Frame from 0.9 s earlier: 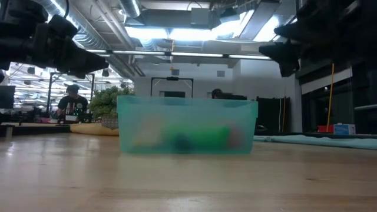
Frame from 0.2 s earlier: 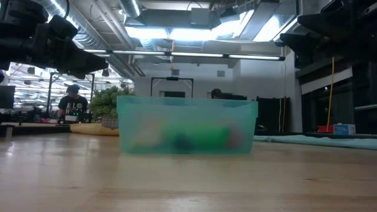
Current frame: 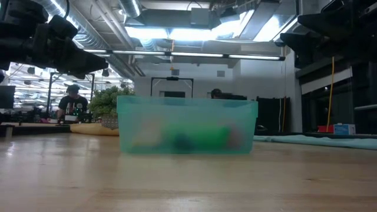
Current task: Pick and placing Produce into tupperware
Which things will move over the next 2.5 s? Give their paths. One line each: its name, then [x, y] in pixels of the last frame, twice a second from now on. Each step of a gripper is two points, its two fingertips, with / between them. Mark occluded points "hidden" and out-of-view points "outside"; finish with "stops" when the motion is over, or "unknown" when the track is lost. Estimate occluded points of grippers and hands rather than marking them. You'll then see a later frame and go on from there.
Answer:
robot's right gripper: [298, 21]/[281, 36] [306, 16]/[289, 29] [319, 15]/[300, 29] [320, 25]/[301, 38] stops

